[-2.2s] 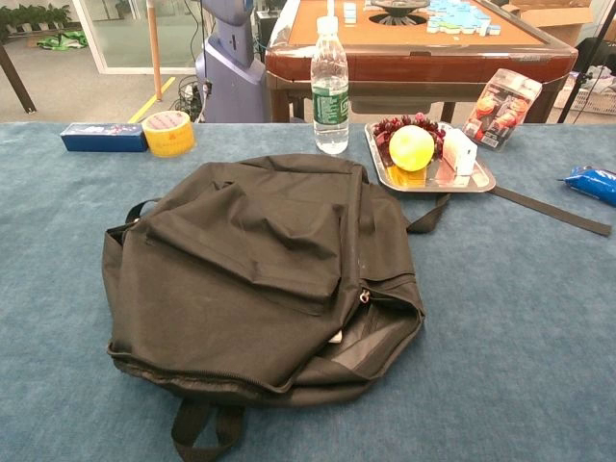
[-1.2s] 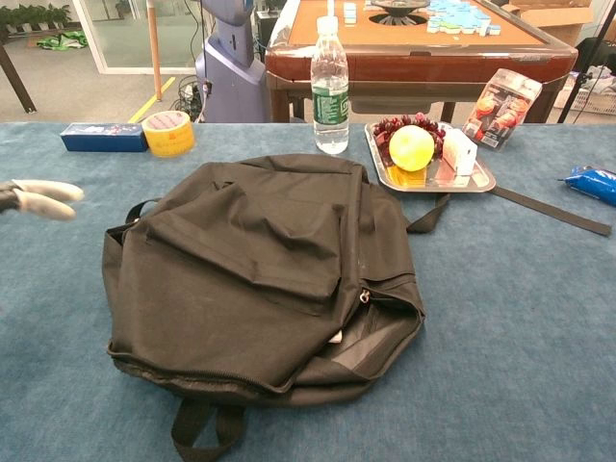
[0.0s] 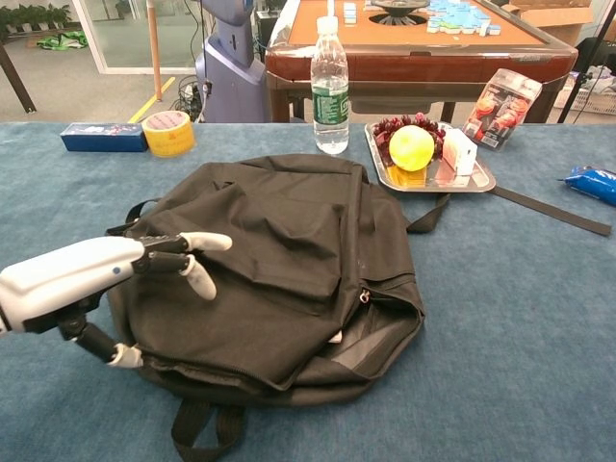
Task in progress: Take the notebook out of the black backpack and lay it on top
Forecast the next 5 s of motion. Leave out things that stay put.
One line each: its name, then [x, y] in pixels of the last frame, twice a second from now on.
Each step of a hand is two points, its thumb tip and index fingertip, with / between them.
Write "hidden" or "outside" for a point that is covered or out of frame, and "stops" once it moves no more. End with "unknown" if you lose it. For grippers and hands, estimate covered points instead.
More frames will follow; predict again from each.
black backpack: [263, 281] [264, 280] [261, 270] [260, 255] [260, 247] [260, 243] [258, 241] stops
tan spiral notebook: [277, 275] [277, 275] [277, 275] [277, 275] [277, 275] [277, 275] [277, 275] [277, 275] [278, 275] [279, 265] [279, 246]
left robot hand: [157, 362]/[212, 297] [204, 273]/[215, 269] [213, 179]/[209, 173] [223, 139]/[219, 134] [237, 122]/[230, 117] [232, 115]/[226, 110] [225, 110]/[220, 106] [214, 101]/[210, 98] [218, 107]/[213, 104] [218, 111]/[213, 108] [214, 111]/[210, 108]
right robot hand: outside outside outside [579, 300]/[500, 222] [444, 381]/[370, 303] [352, 356]/[306, 295] [306, 345]/[275, 291] [288, 349]/[257, 290] [286, 351]/[259, 287] [284, 330]/[260, 278] [282, 297]/[260, 275]

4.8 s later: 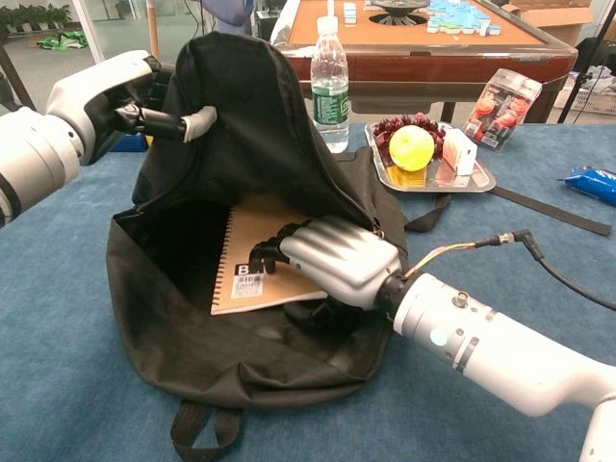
black backpack: [255, 239] [255, 237] [255, 236] [255, 239] [256, 245] [256, 252] [256, 257] [254, 259] [255, 265] [258, 276] [255, 280]
tan spiral notebook: [279, 250] [279, 240] [282, 234] [292, 230] [323, 180] [391, 89] [454, 44] [421, 95] [376, 175] [381, 242] [384, 252]
left robot hand: [216, 112]/[211, 109] [212, 112]/[208, 109] [208, 115]/[204, 112] [205, 121]/[201, 118] [203, 134]/[199, 130] [194, 148]/[191, 144] [184, 158]/[181, 154] [180, 158]/[178, 154] [174, 169]/[176, 160] [156, 191]/[169, 170] [89, 195]/[81, 152]
right robot hand: [284, 307]/[255, 272] [279, 283]/[266, 272] [280, 261]/[276, 256] [293, 236]/[284, 223] [346, 126]/[339, 113] [393, 36]/[387, 24] outside [449, 45]/[440, 41] [389, 130]/[384, 92] [420, 172]/[416, 68] [538, 163]/[537, 59]

